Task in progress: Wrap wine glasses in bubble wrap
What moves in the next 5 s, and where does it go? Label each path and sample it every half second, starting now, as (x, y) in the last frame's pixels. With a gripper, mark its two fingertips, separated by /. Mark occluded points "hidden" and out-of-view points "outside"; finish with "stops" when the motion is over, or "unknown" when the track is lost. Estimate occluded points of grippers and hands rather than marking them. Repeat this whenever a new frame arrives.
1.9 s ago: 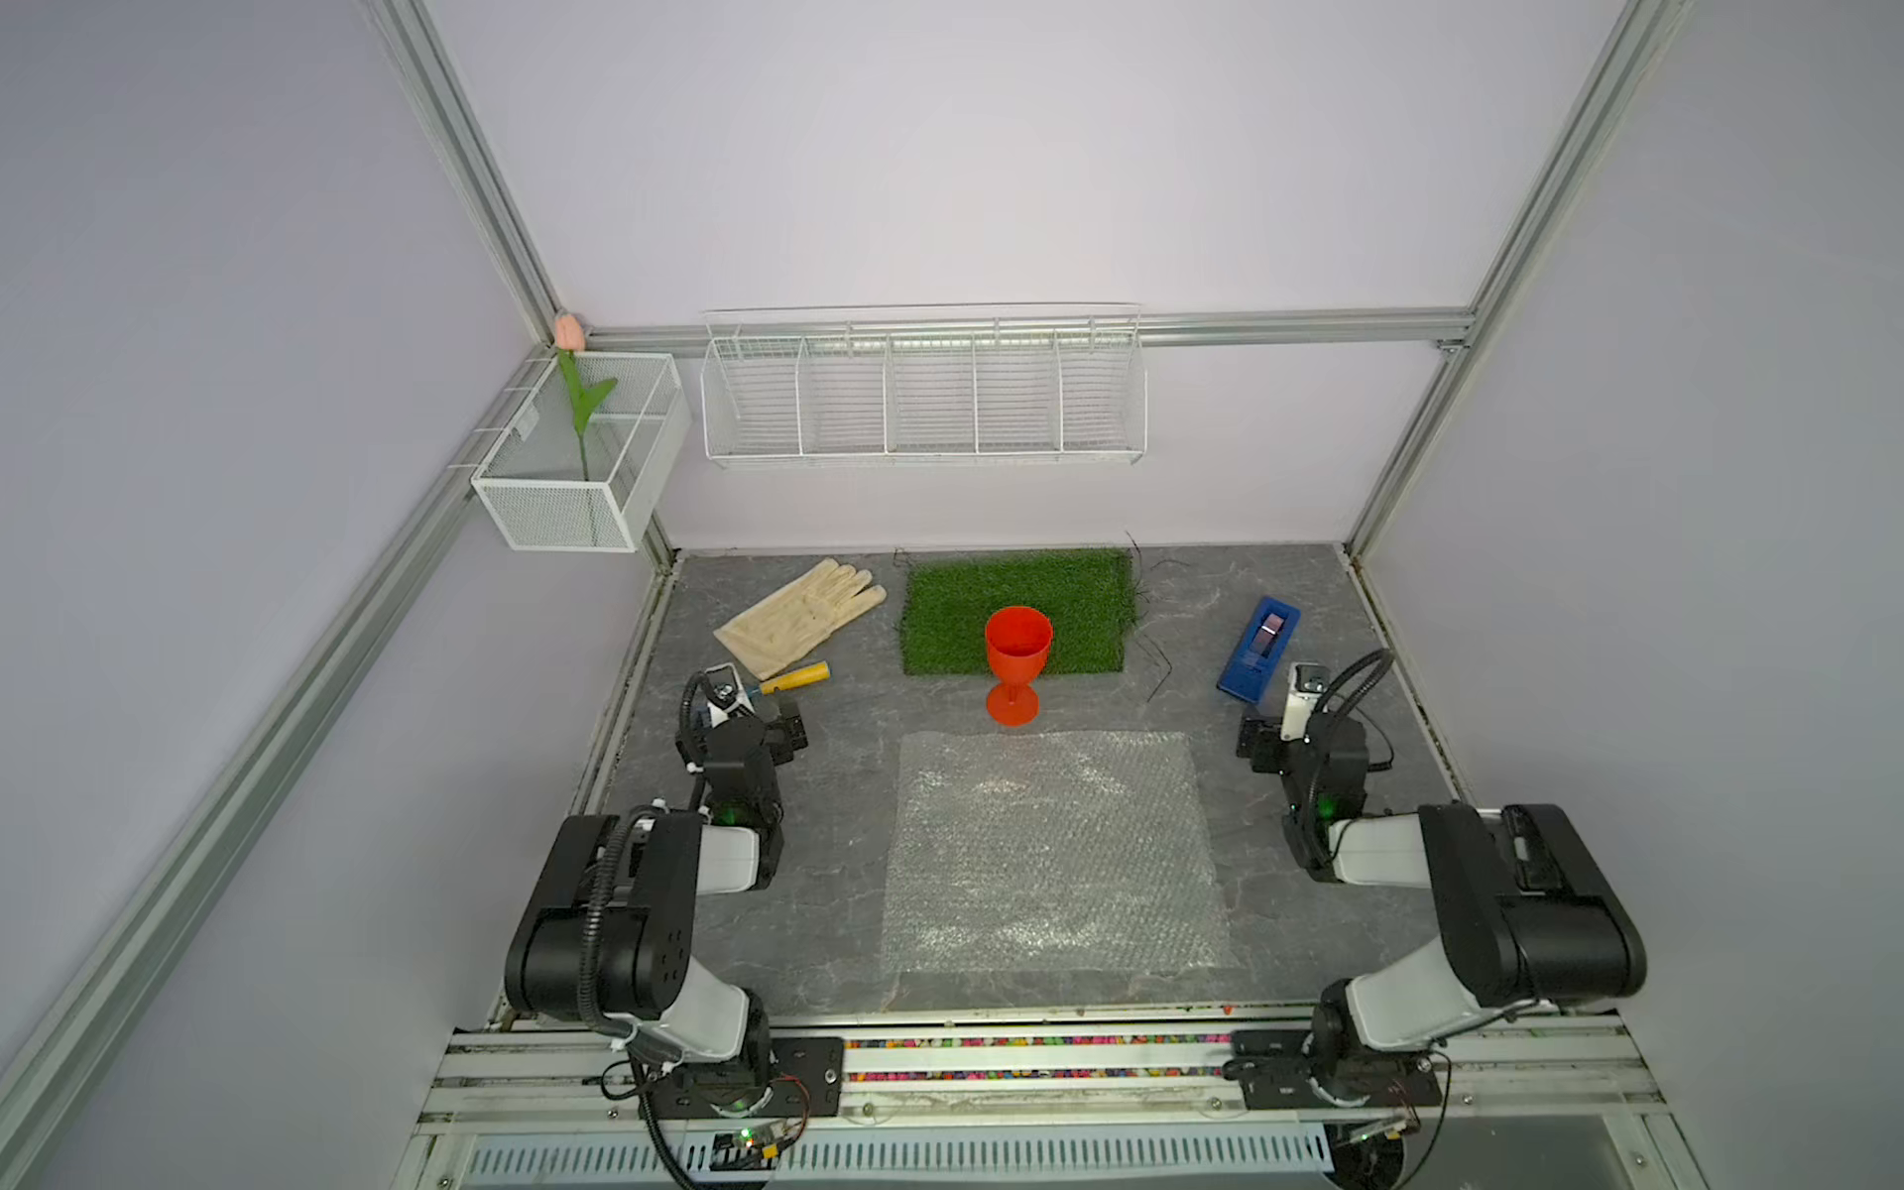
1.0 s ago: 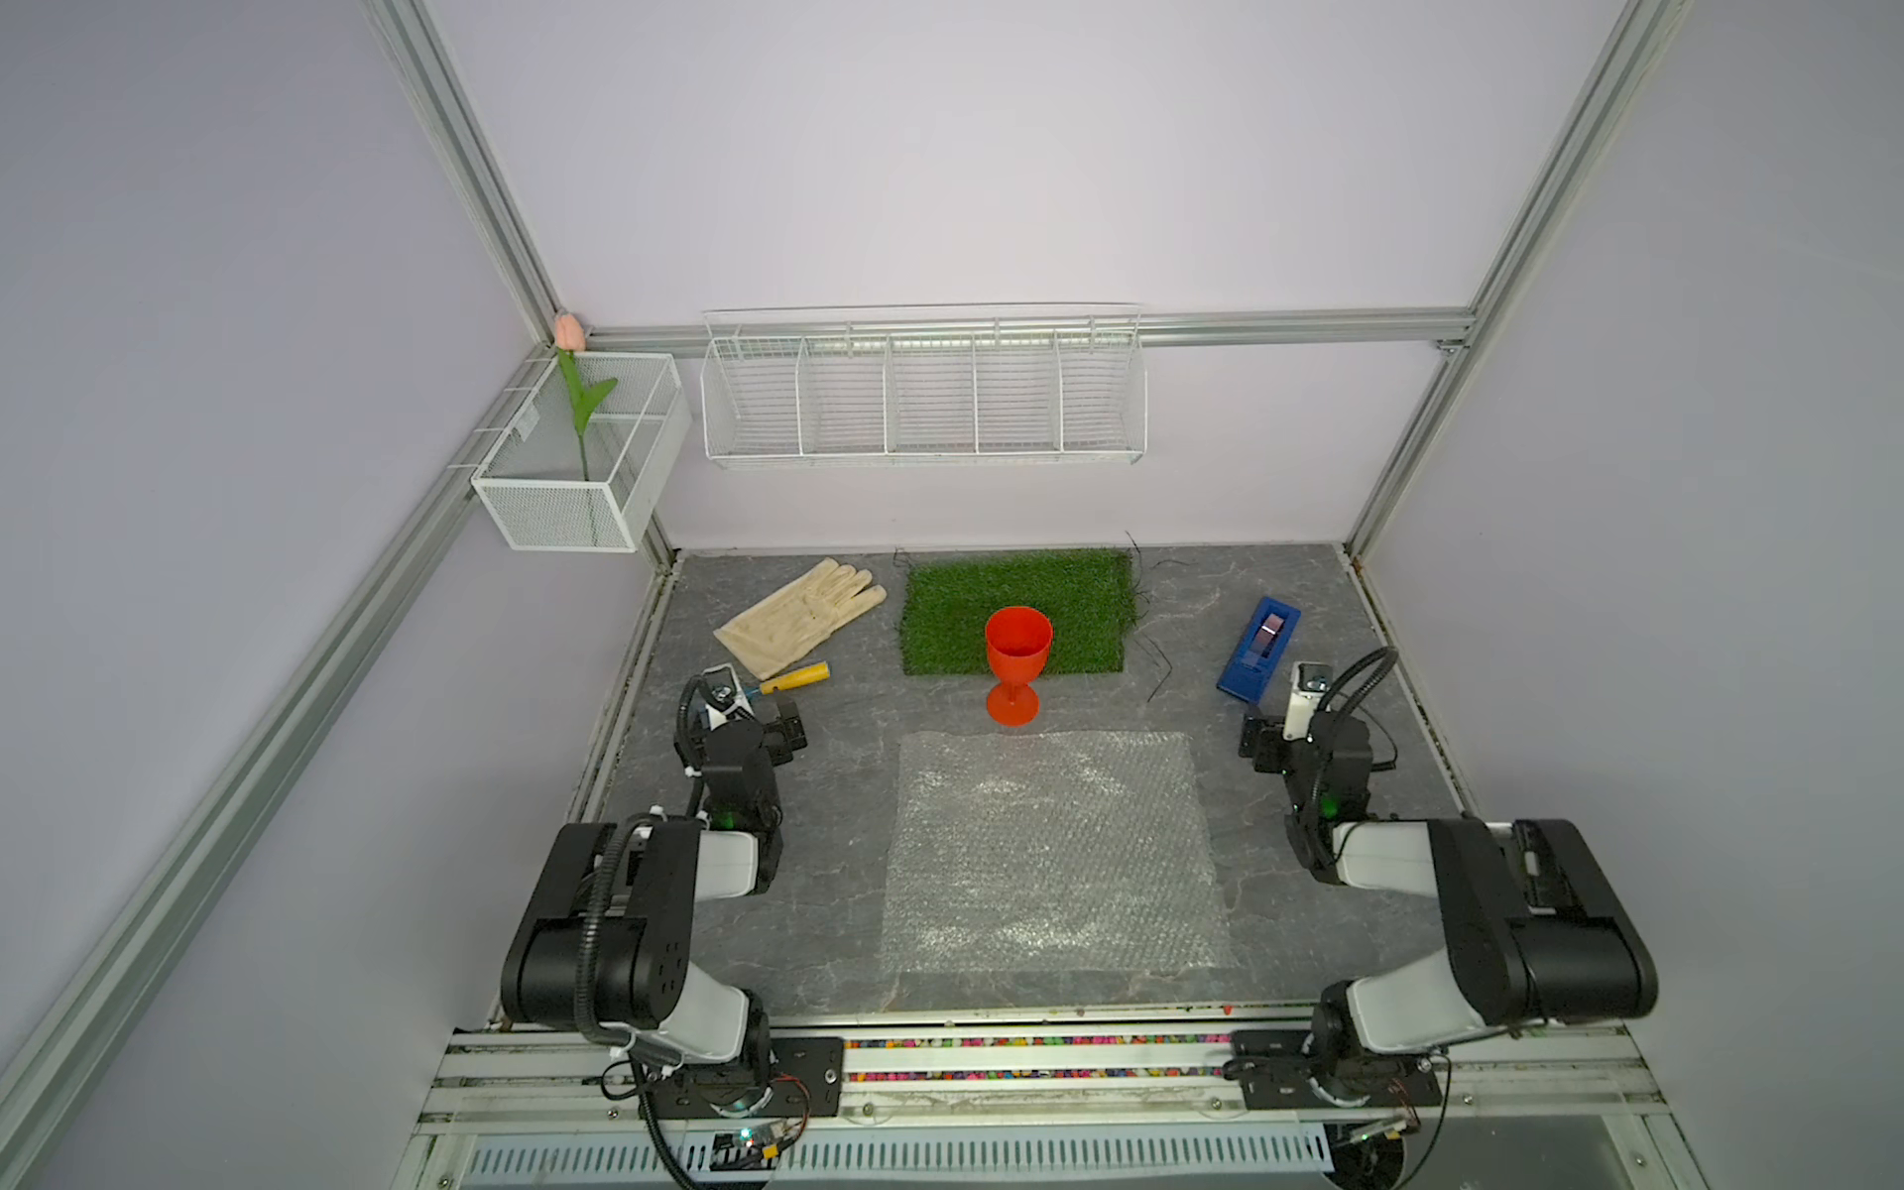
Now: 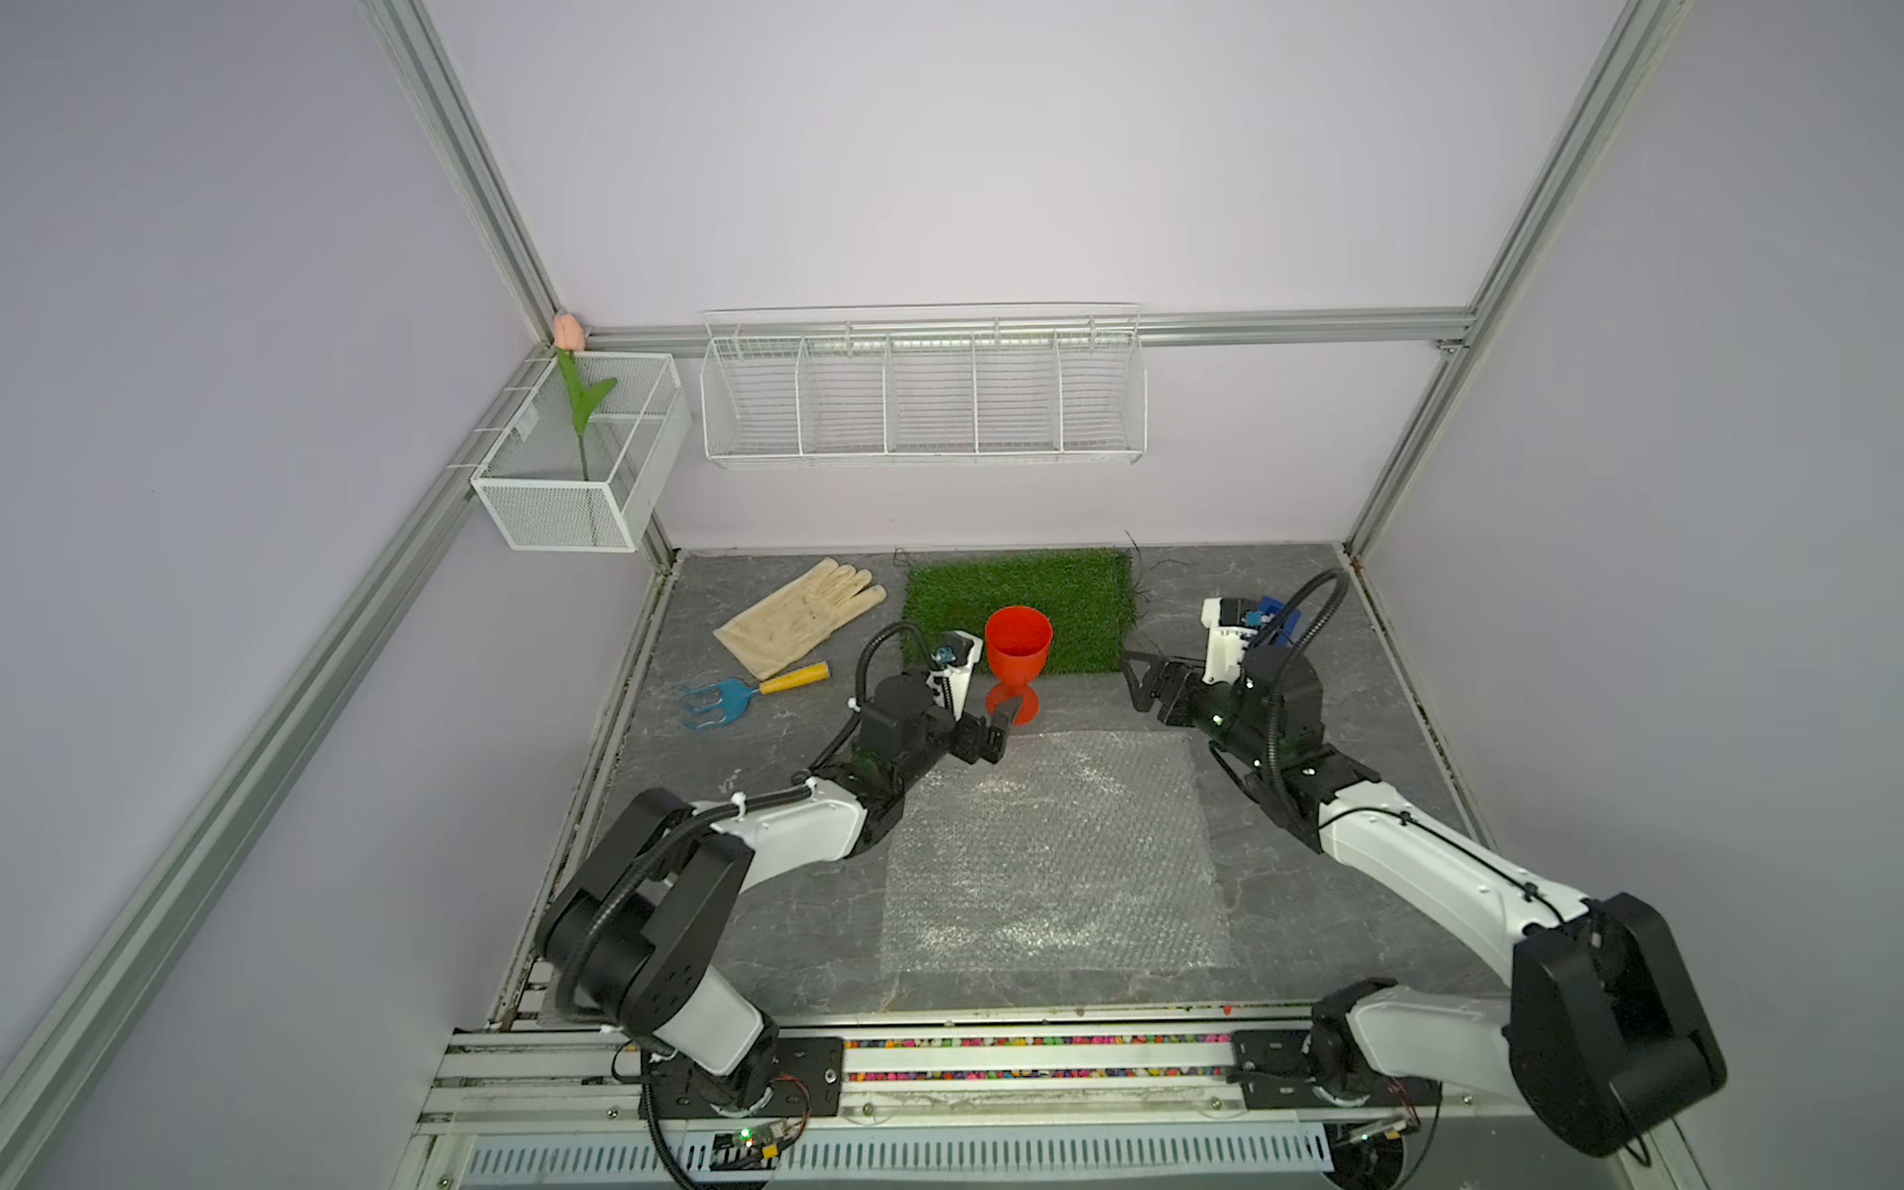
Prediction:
red wine glass: (1017, 660) (1017, 656) (1017, 654) (1004, 640) (981, 663) (943, 836) stops
left gripper: (991, 702)/(1017, 708) (1000, 681)/(1029, 696) (1003, 671)/(1032, 689) (991, 646)/(1019, 659) (969, 651)/(1001, 652) (910, 806)/(979, 800) (910, 815)/(979, 809) (901, 818)/(982, 806) (910, 748)/(932, 784) (901, 827)/(907, 852) (898, 865)/(901, 881)
right gripper: (1128, 654)/(1136, 708) (1118, 664)/(1127, 713) (1111, 669)/(1122, 716) (1110, 671)/(1122, 719) (1110, 675)/(1122, 723) (1110, 681)/(1122, 729) (1110, 681)/(1122, 729) (1110, 681)/(1122, 729) (1085, 690)/(1105, 734) (1034, 769)/(1057, 806) (1011, 798)/(1035, 832)

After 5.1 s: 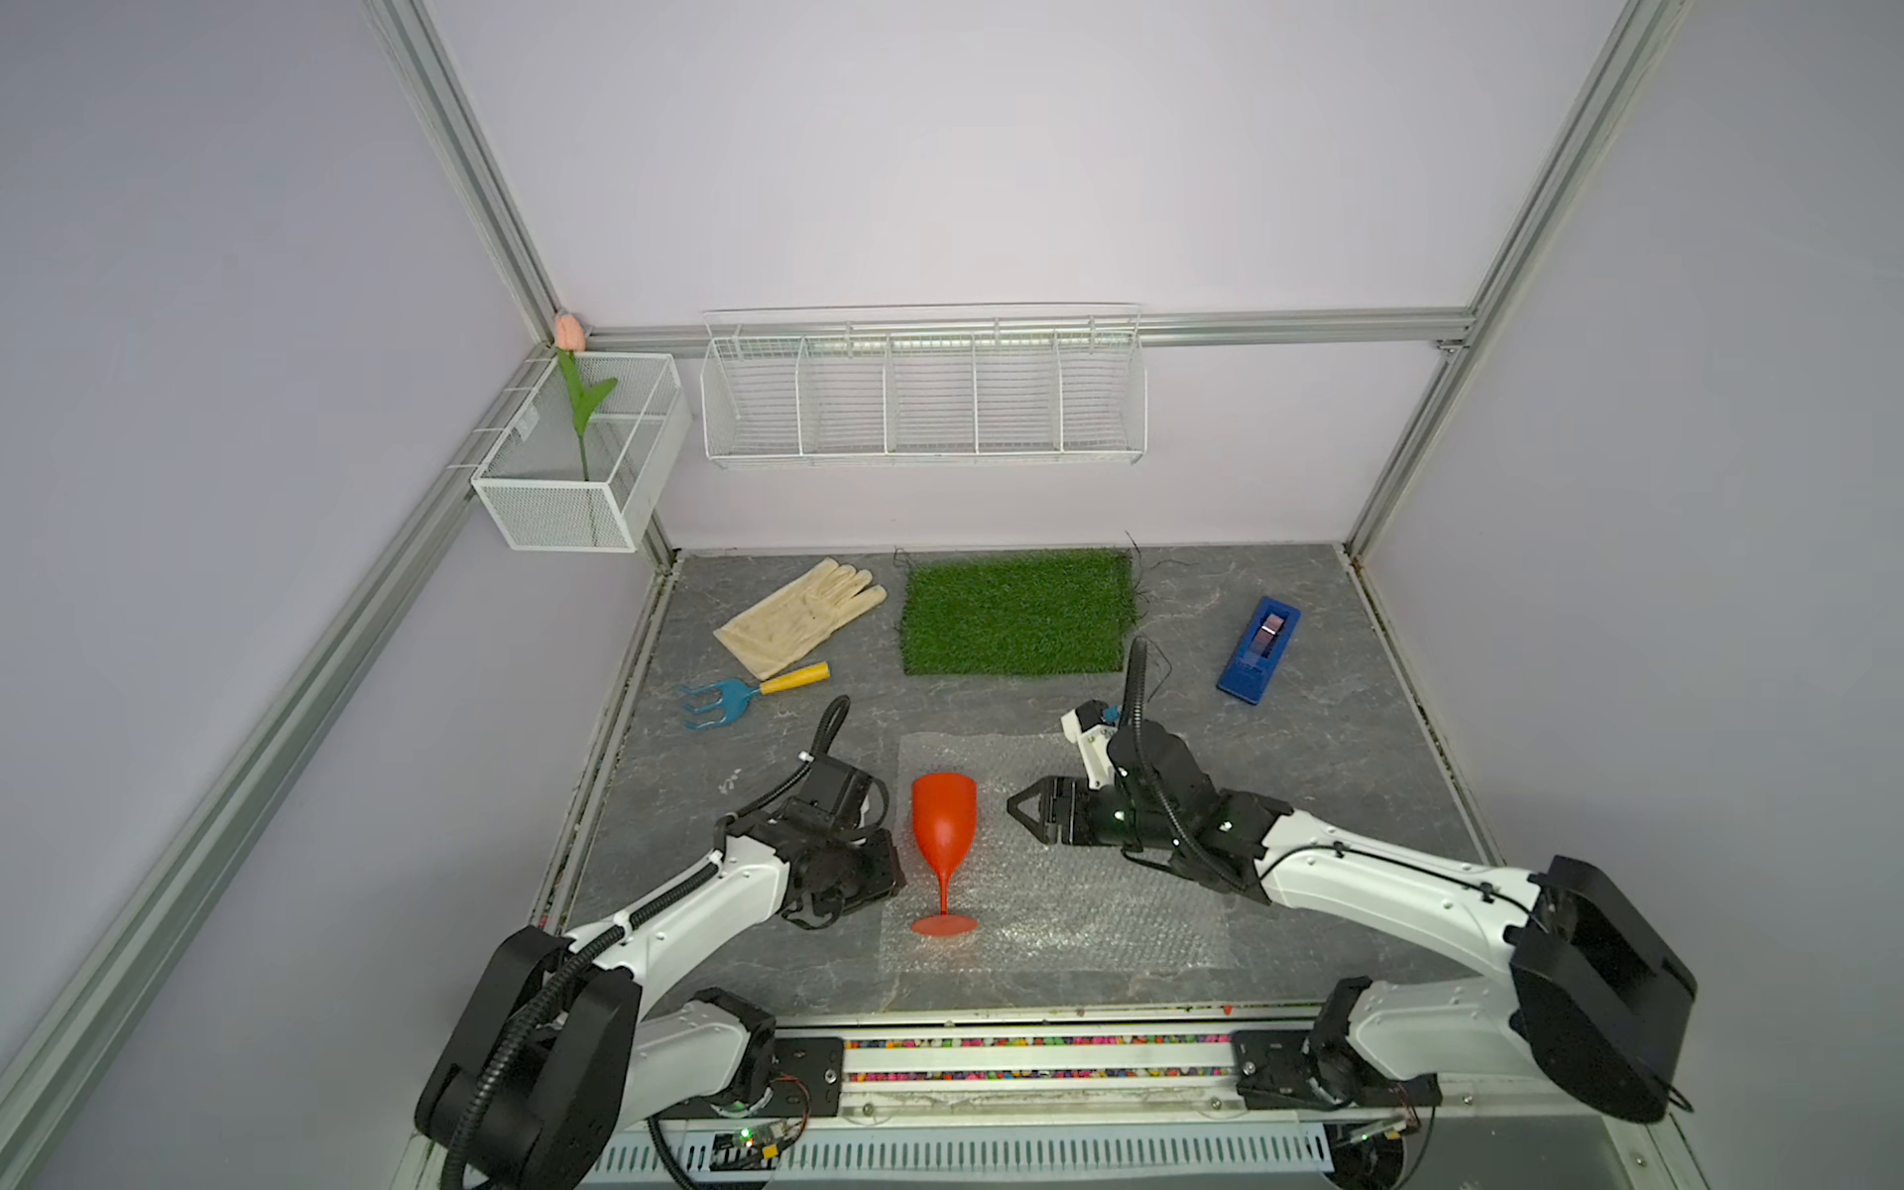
red wine glass: (943, 842) (949, 836) (1009, 833) (1023, 833) (1035, 835) (1041, 836) (1041, 836) (1048, 837) (1059, 840) (1059, 841) (1044, 843)
clear bubble wrap sheet: (1053, 851) (1056, 851) (1065, 842) (1087, 842) (1093, 842) (1095, 842) (1093, 842) (1097, 843) (1102, 842) (1096, 835) (1080, 834)
left gripper: (898, 869)/(901, 884) (904, 860)/(907, 869) (952, 824)/(955, 833) (1014, 827)/(1015, 835) (1052, 839)/(1052, 848) (1073, 848)/(1073, 857) (1081, 837)/(1081, 852) (1067, 805)/(1063, 827) (1046, 794)/(1040, 817) stops
right gripper: (1009, 800)/(1032, 833) (1017, 815)/(1038, 842) (1026, 809)/(1044, 839) (1039, 804)/(1057, 832) (1055, 796)/(1073, 825) (1057, 791)/(1075, 819) (1062, 798)/(1080, 823) (1081, 810)/(1096, 836) (1090, 822)/(1103, 846) (1087, 824)/(1092, 850) (1069, 824)/(1075, 850)

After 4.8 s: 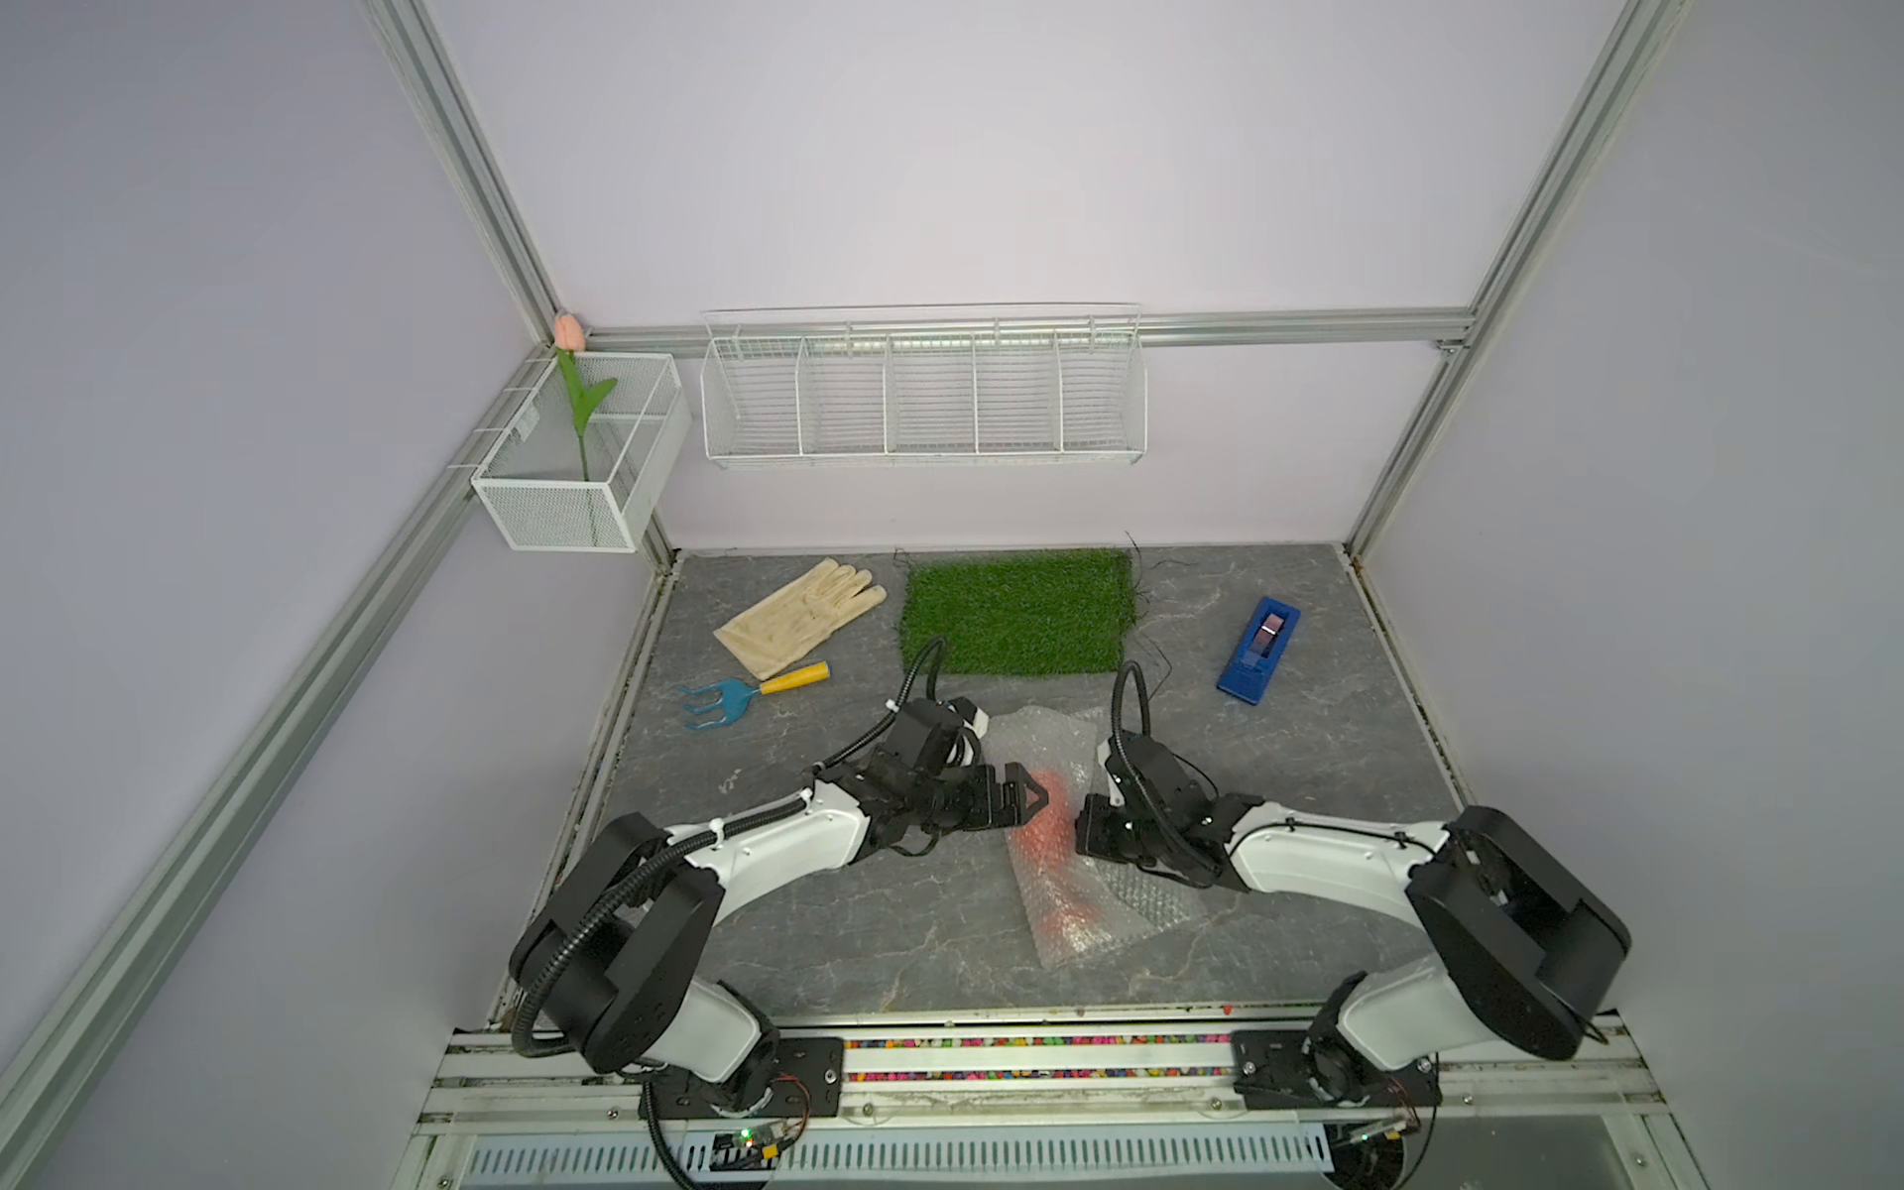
red wine glass: (1053, 842) (1031, 846) (1012, 847) (998, 845) (991, 845) (991, 845) (983, 850) (978, 849) (969, 843) (957, 837) (948, 834)
clear bubble wrap sheet: (1086, 833) (1071, 835) (1056, 835) (1042, 835) (1033, 839) (1030, 839) (1022, 839) (1015, 837) (1004, 832) (993, 828) (982, 823)
left gripper: (1047, 791)/(1041, 809) (1042, 791)/(1034, 811) (1034, 793)/(1014, 813) (1024, 798)/(979, 816) (1022, 803)/(961, 818) (1023, 803)/(961, 818) (1019, 808)/(954, 818) (1012, 809)/(949, 818) (1001, 806)/(939, 813) (1001, 803)/(932, 796) (1009, 805)/(960, 791)
right gripper: (1077, 824)/(1080, 851) (1058, 824)/(1067, 849) (1044, 825)/(1056, 849) (1035, 827)/(1049, 852) (1025, 857)/(1045, 886) (1019, 898)/(1039, 928) (1010, 904)/(1031, 937) (1003, 903)/(1024, 935) (1003, 900)/(1026, 932) (1047, 868)/(1068, 901) (1075, 842)/(1096, 876)

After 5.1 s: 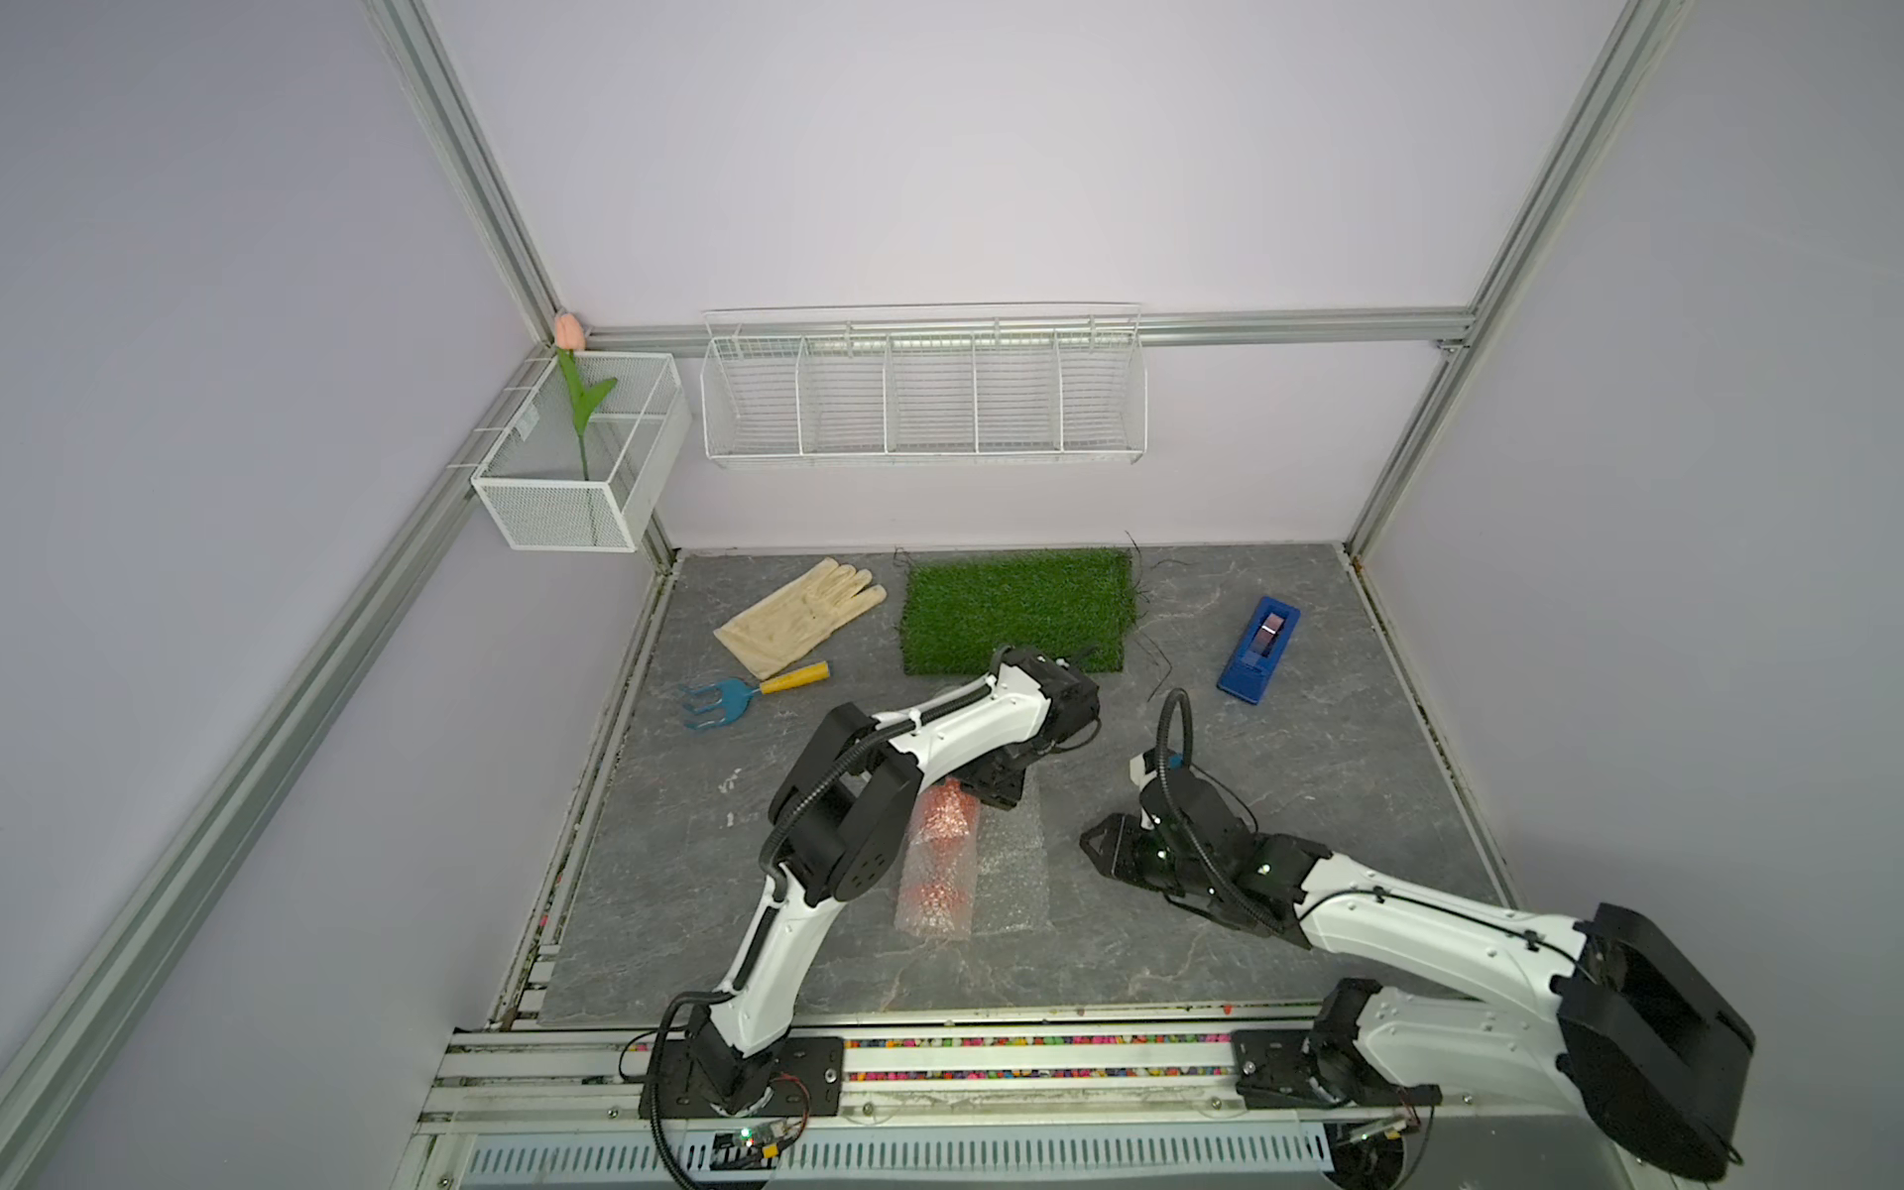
red wine glass: (946, 833) (938, 833) (934, 833) (907, 833) (905, 833) (907, 830) (907, 830) (909, 830) (915, 833) (925, 829) (941, 824)
left gripper: (1011, 806)/(970, 791) (1017, 816)/(983, 807) (1030, 807)/(988, 797) (1029, 796)/(966, 783) (1009, 775)/(920, 773) (922, 715)/(931, 757) (915, 742)/(933, 772) (922, 750)/(939, 779) (935, 765)/(950, 792) (959, 779)/(949, 804) (992, 803)/(923, 806)
right gripper: (1080, 836)/(1101, 872) (1078, 837)/(1098, 872) (1065, 843)/(1086, 874) (1048, 843)/(1069, 870) (1020, 832)/(1043, 859) (977, 816)/(1000, 845) (947, 803)/(968, 829) (944, 810)/(965, 833) (951, 814)/(971, 836) (989, 815)/(1007, 839) (1023, 814)/(1041, 838)

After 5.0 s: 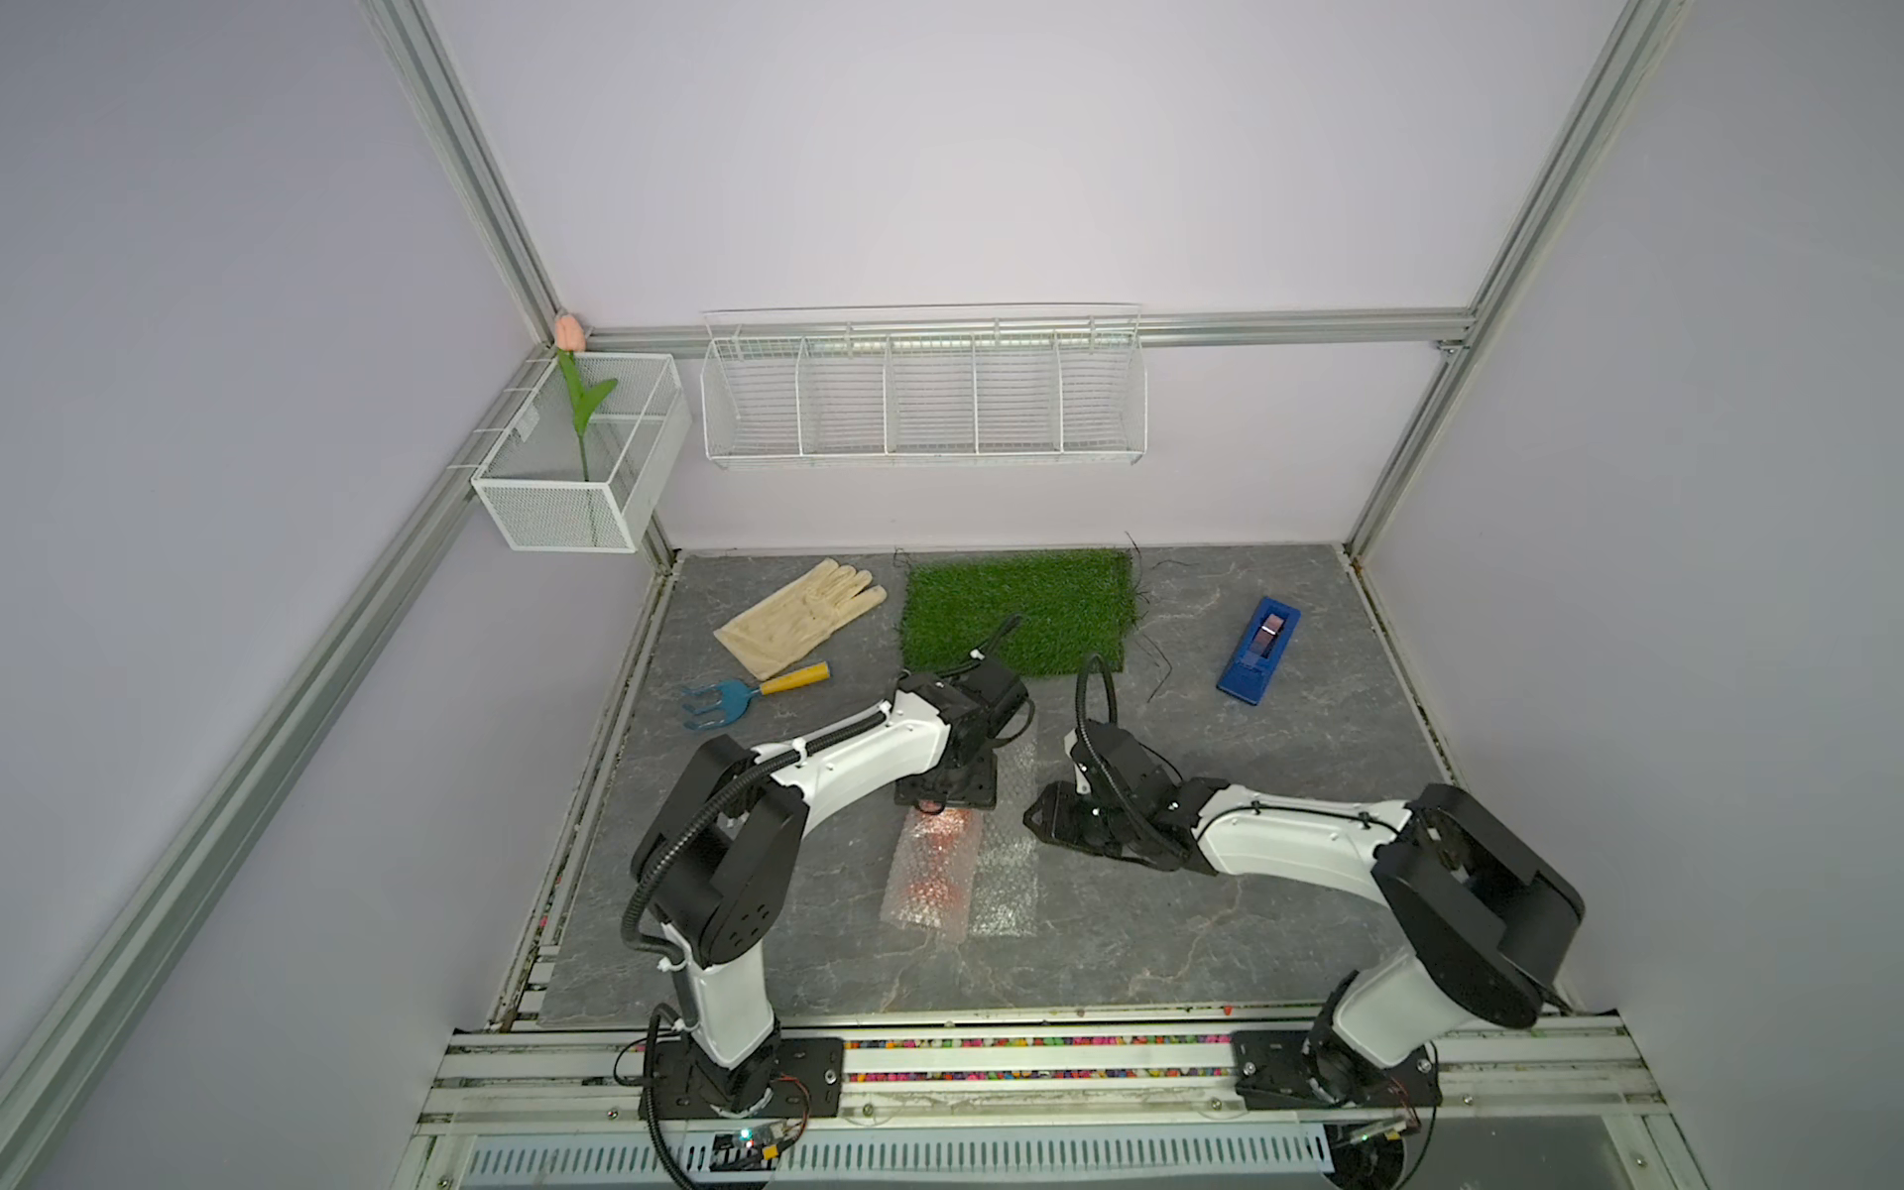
red wine glass: (940, 824) (955, 827) (961, 841) (966, 847) (964, 857) (969, 853) (982, 846) (989, 847) stops
clear bubble wrap sheet: (970, 818) (985, 818) (988, 829) (992, 835) (994, 850) stops
left gripper: (991, 803)/(922, 806) (1009, 806)/(934, 806) (1014, 817)/(931, 826) (1014, 818)/(938, 836) (1005, 860)/(931, 876) (1012, 860)/(950, 877) (1031, 852)/(981, 870) (1031, 845)/(994, 867) (1026, 839)/(1002, 864) stops

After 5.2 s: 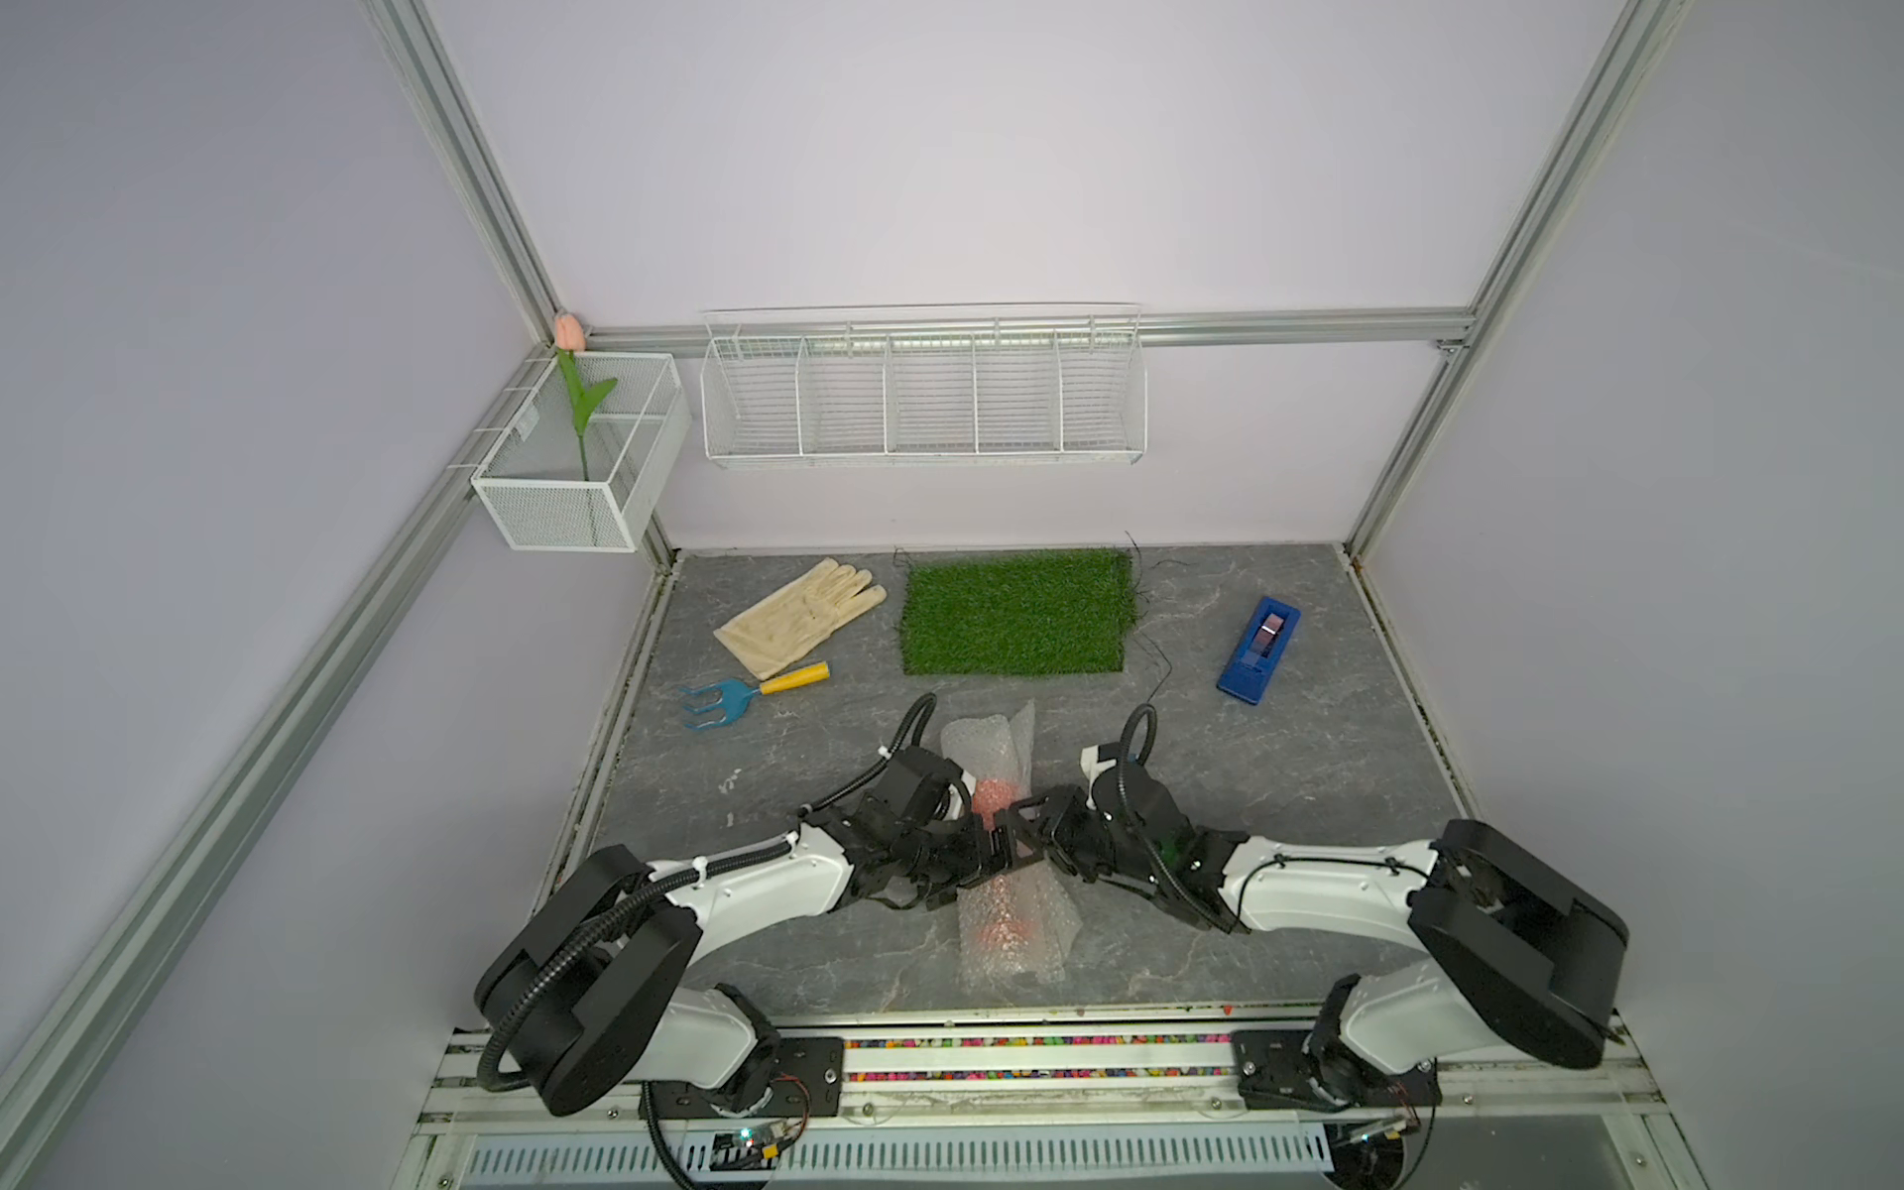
red wine glass: (997, 854) (1002, 848) (1013, 843) (1033, 832) (1037, 833) (1032, 831) (1029, 823) (1030, 817) stops
clear bubble wrap sheet: (1006, 848) (1010, 841) (1018, 834) (1039, 825) (1043, 830) (1037, 832) (1033, 827) (1035, 823) stops
left gripper: (1014, 842)/(1003, 869) (1019, 847)/(1012, 869) (1027, 852)/(1027, 866) (1048, 840)/(1048, 853) stops
right gripper: (1006, 809)/(1029, 839) (1023, 808)/(1044, 835) (1047, 809)/(1065, 832) (1063, 825)/(1078, 843) (1052, 856)/(1067, 873) (1027, 858)/(1045, 876) (1049, 820)/(1067, 838) (1102, 770)/(1116, 787) (1140, 710)/(1155, 726) (1260, 653)/(1273, 674) (1261, 654)/(1273, 672)

